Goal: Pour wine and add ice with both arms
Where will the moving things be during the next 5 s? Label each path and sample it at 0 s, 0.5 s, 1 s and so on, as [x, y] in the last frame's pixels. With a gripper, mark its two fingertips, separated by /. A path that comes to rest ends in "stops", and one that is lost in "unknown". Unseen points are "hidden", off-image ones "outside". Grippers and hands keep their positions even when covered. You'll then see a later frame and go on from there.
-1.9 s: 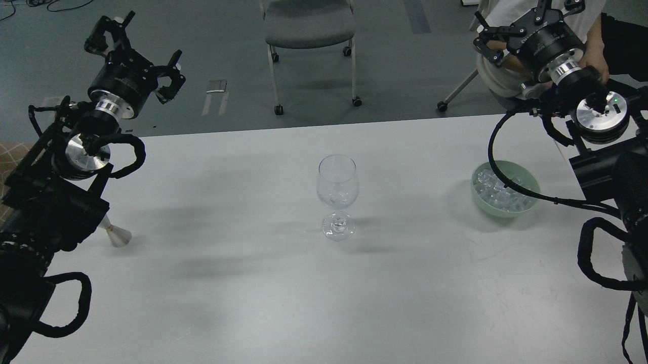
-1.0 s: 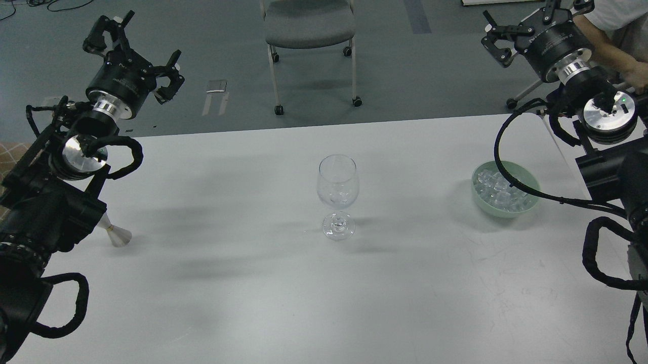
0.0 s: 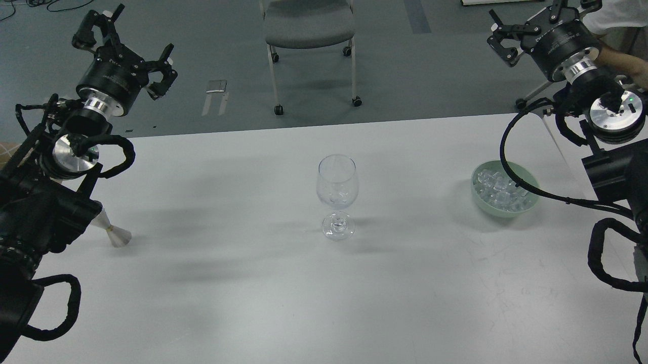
robot's left gripper: [118, 6]/[165, 43] [105, 10]/[153, 48] [128, 4]/[169, 54] [153, 72]/[167, 117] [175, 185]/[151, 195] [147, 247]/[113, 251] [119, 239]/[89, 249] [121, 231]/[95, 241] [128, 231]/[102, 237] [119, 225]/[98, 229] [123, 221]/[102, 225]
robot's right gripper: outside/[495, 11] outside/[498, 13] outside/[507, 22] outside/[506, 26] outside/[511, 32] outside/[510, 33] outside/[510, 33] outside/[510, 34] stops

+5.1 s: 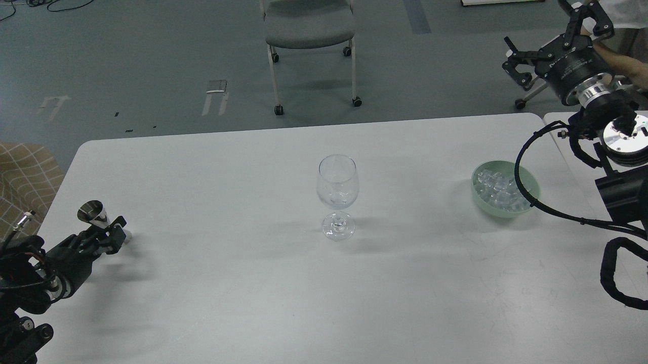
robot's left gripper: [122, 220]/[101, 224] [131, 223]/[108, 227] [116, 222]/[87, 226] [104, 233]/[72, 243] [72, 207]/[73, 241] [64, 220]/[85, 259] [49, 225]/[87, 257] [40, 222]/[83, 250] [45, 216]/[89, 243] [66, 228]/[107, 254] [70, 233]/[114, 255]
robot's right gripper: [560, 1]/[509, 38] [561, 1]/[511, 38] [564, 10]/[514, 46] [565, 18]/[516, 53] [574, 17]/[523, 53] [575, 22]/[525, 57] [576, 21]/[526, 57] [575, 32]/[526, 67] [574, 36]/[525, 71] [573, 41]/[525, 74] [573, 45]/[525, 78]

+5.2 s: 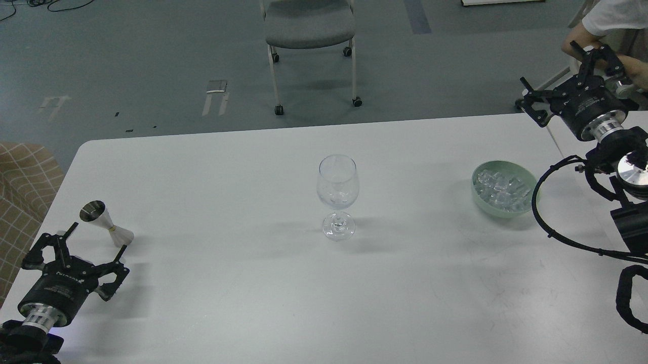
steel jigger: [107, 223] [107, 223] [107, 223] [108, 223] [108, 222] [108, 222] [108, 222] [111, 221] [115, 217] [117, 207] [113, 189]
robot's left gripper: [72, 226]/[119, 246] [67, 221]/[117, 235] [71, 239]/[111, 247] [82, 231]/[119, 238] [86, 226]/[123, 233] [86, 228]/[123, 235] [84, 219]/[122, 226] [89, 210]/[120, 216] [116, 208]/[129, 211] [124, 206]/[124, 206] [118, 179]/[118, 179]
robot's right gripper: [573, 45]/[525, 79] [572, 45]/[525, 79] [571, 47]/[524, 81] [573, 54]/[526, 87] [573, 54]/[526, 87] [573, 56]/[526, 89] [573, 59]/[527, 91] [573, 59]/[527, 92] [581, 61]/[534, 94] [581, 61]/[535, 94] [587, 63]/[540, 96]

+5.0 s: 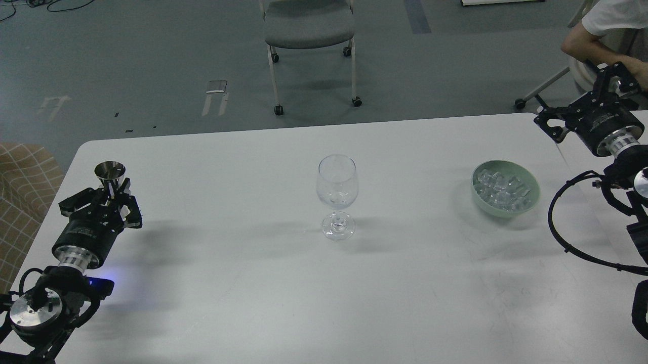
steel jigger: [113, 189] [141, 163] [191, 142] [233, 138] [260, 136] [287, 137] [290, 142] [294, 145] [296, 145] [299, 144] [302, 146]
robot's left gripper: [118, 179]/[118, 179] [146, 149]/[146, 149] [208, 124]/[208, 124] [244, 132]/[244, 132] [283, 116]/[283, 116] [304, 129]/[304, 129] [305, 127]/[305, 127] [308, 133]/[308, 133] [312, 142]/[312, 142] [313, 136]/[313, 136] [312, 141]/[312, 141]

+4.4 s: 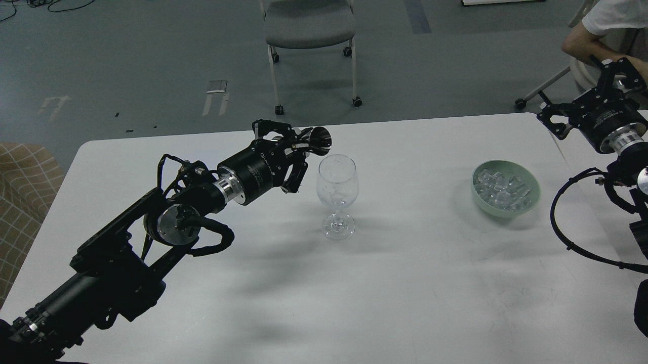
steel jigger: [299, 144] [302, 146] [305, 148] [304, 145] [305, 142] [311, 132] [304, 127] [305, 118] [302, 109] [306, 103] [304, 97]
robot's left gripper: [312, 134]/[312, 134] [312, 141]/[312, 141] [316, 139]/[316, 139] [314, 135]/[314, 135] [312, 133]/[312, 133] [324, 117]/[324, 117] [312, 113]/[312, 113] [312, 105]/[312, 105] [314, 95]/[314, 95] [320, 91]/[320, 91] [317, 82]/[317, 82]
robot's right gripper: [592, 59]/[544, 92] [591, 60]/[544, 93] [591, 59]/[544, 92] [592, 59]/[544, 92] [594, 57]/[546, 90] [596, 57]/[548, 91] [601, 54]/[552, 88] [604, 47]/[554, 82] [608, 45]/[558, 80] [611, 44]/[560, 79] [614, 44]/[563, 79]

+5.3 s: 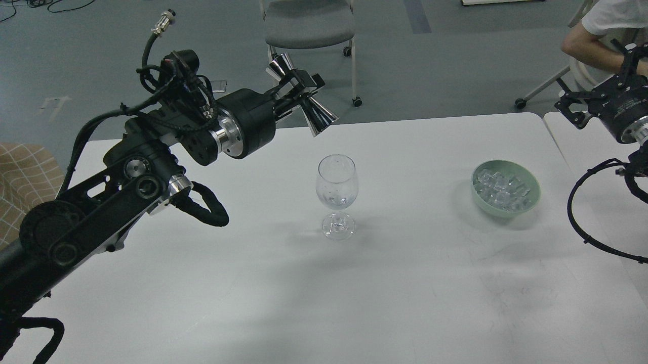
steel jigger: [303, 97] [263, 99] [207, 96] [176, 112] [155, 151] [150, 178] [147, 180] [146, 181] [147, 184] [146, 187] [143, 188]
robot's left gripper: [317, 83]/[317, 83] [280, 83]/[280, 83] [214, 83]/[214, 83] [187, 97]/[187, 97] [158, 147]/[158, 147] [157, 175]/[157, 175] [154, 176]/[154, 176] [147, 176]/[156, 177] [145, 175]/[158, 177] [137, 175]/[161, 178] [124, 174]/[161, 178]
robot's right gripper: [614, 43]/[563, 79] [613, 45]/[562, 81] [608, 48]/[558, 83] [608, 51]/[558, 87] [612, 51]/[563, 87] [609, 49]/[560, 86] [618, 49]/[568, 87] [618, 50]/[569, 87] stops

